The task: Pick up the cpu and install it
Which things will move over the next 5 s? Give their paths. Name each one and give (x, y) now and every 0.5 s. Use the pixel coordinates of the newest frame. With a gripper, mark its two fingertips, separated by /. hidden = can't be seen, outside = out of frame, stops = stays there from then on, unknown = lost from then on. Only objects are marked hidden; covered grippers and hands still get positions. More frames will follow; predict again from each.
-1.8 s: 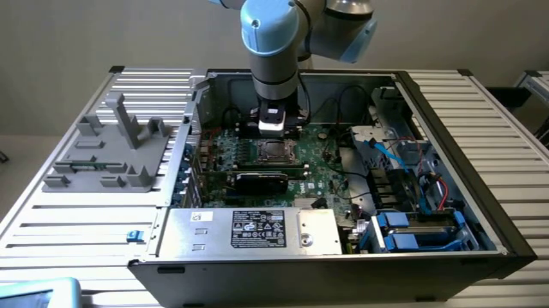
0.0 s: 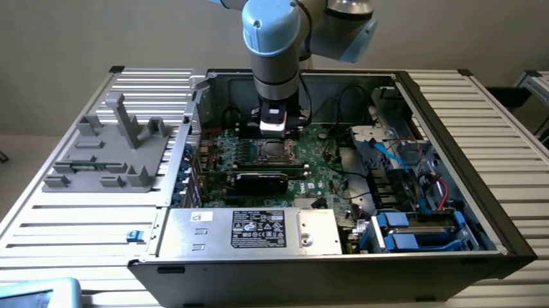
gripper: (282, 137)/(283, 137) (283, 137)/(283, 137) (283, 138)/(283, 138) (283, 138)/(284, 138) (283, 138)/(284, 138) (283, 138)/(284, 138) (283, 137)/(284, 137) (284, 133)/(284, 133) (284, 129)/(284, 129) (284, 125)/(285, 125) (285, 121)/(285, 121)

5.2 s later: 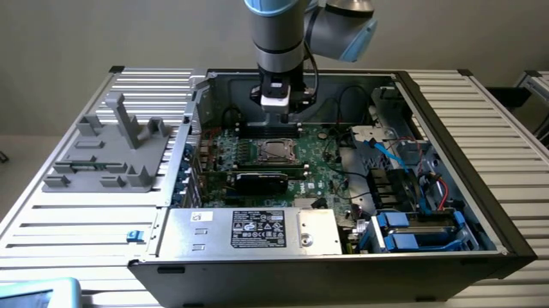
gripper: (285, 120)/(285, 120) (284, 120)/(284, 120) (282, 124)/(283, 124) (281, 130)/(282, 130) (281, 136)/(281, 136) (280, 139)/(281, 139) (281, 136)/(281, 136) (279, 136)/(280, 136) (276, 137)/(277, 137) stops

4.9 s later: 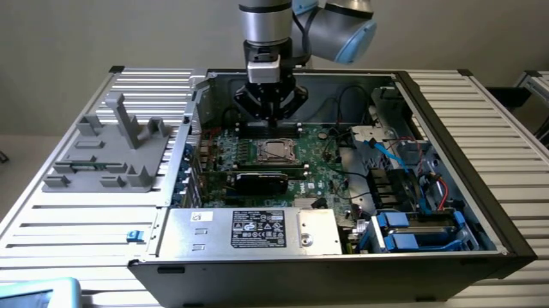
gripper: (273, 135)/(274, 135) (271, 133)/(272, 133) (268, 131)/(269, 131) (266, 129)/(267, 129) (266, 129)/(267, 129) (266, 129)/(267, 129) (266, 129)/(267, 129) (263, 129)/(263, 129) (262, 129)/(263, 129) (262, 125)/(262, 125) (262, 121)/(262, 121)

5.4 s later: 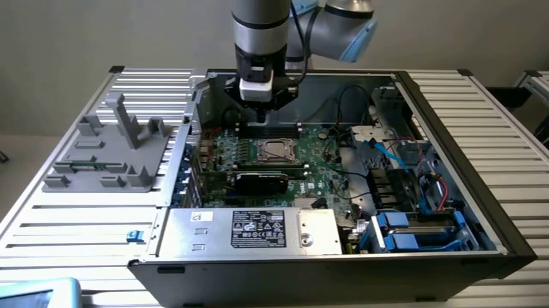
gripper: (262, 120)/(262, 120) (261, 122)/(262, 122) (261, 125)/(261, 125) (261, 126)/(261, 126) (261, 126)/(261, 126) (261, 127)/(261, 127) (261, 131)/(261, 131) (261, 134)/(261, 134) (261, 137)/(261, 137) (261, 141)/(261, 141) (261, 145)/(261, 145)

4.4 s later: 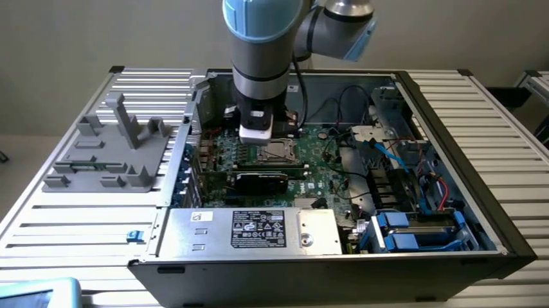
gripper: (261, 140)/(261, 141) (261, 144)/(261, 144) (261, 148)/(261, 148) (259, 149)/(259, 150) (257, 151)/(258, 151) (257, 152)/(257, 152) (256, 154)/(256, 154) (255, 156)/(255, 156) stops

